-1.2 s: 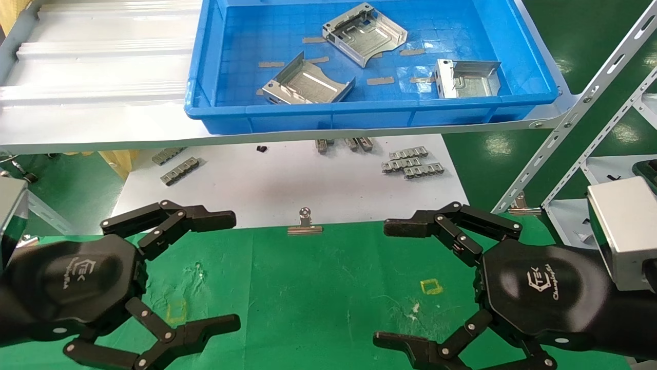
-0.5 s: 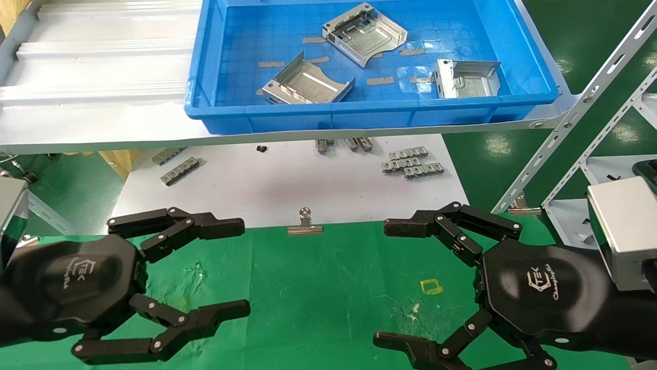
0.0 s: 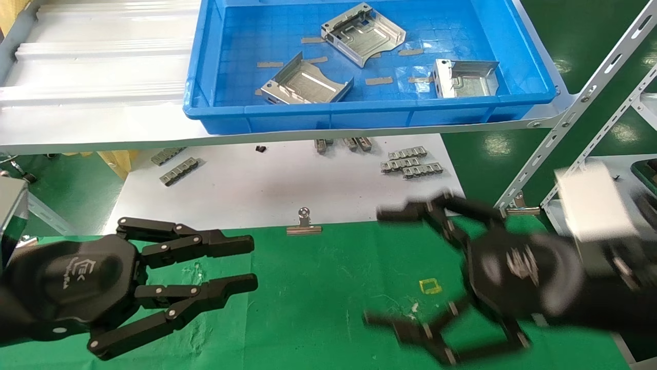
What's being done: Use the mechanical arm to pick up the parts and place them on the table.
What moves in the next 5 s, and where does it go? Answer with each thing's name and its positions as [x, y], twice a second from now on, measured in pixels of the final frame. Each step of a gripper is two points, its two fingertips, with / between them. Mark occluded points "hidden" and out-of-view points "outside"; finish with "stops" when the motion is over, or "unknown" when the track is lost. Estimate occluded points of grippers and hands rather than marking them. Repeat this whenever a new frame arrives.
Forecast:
gray sheet-metal bracket: [364, 34] [364, 34] [364, 34] [364, 34] [364, 33] [364, 28] hidden [401, 144] [435, 233] [459, 287] [434, 283]
left gripper: [253, 244]/[257, 282] [254, 256]/[256, 266] [254, 258]/[256, 266] [253, 255]/[256, 269] [251, 241]/[255, 286] [242, 224]/[247, 310] [235, 219]/[240, 321] stops
right gripper: [378, 215]/[364, 319] [378, 10]/[333, 43] [366, 19]/[327, 51] [356, 26]/[323, 49] [342, 36]/[328, 44] [341, 40]/[336, 43] outside [399, 185]/[400, 191] [437, 271]/[438, 277] [462, 317]/[462, 321] [436, 312]/[436, 318]

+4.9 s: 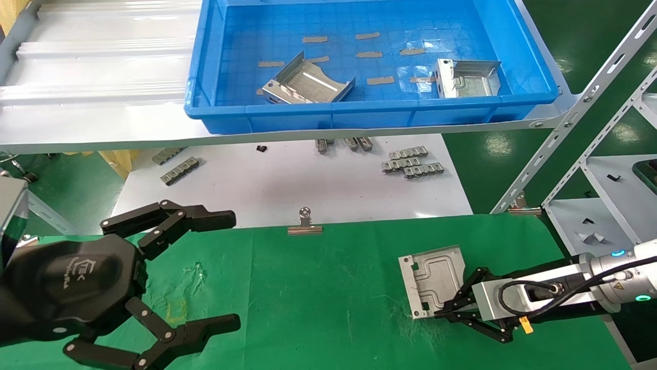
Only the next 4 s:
right gripper: [435, 311]/[435, 316] [438, 316]/[440, 327] [432, 291]/[437, 325] [423, 258]/[431, 320] [402, 252]/[405, 322] [382, 246]/[380, 325] [376, 241]/[371, 330] [380, 236]/[373, 336] [384, 231]/[375, 342]

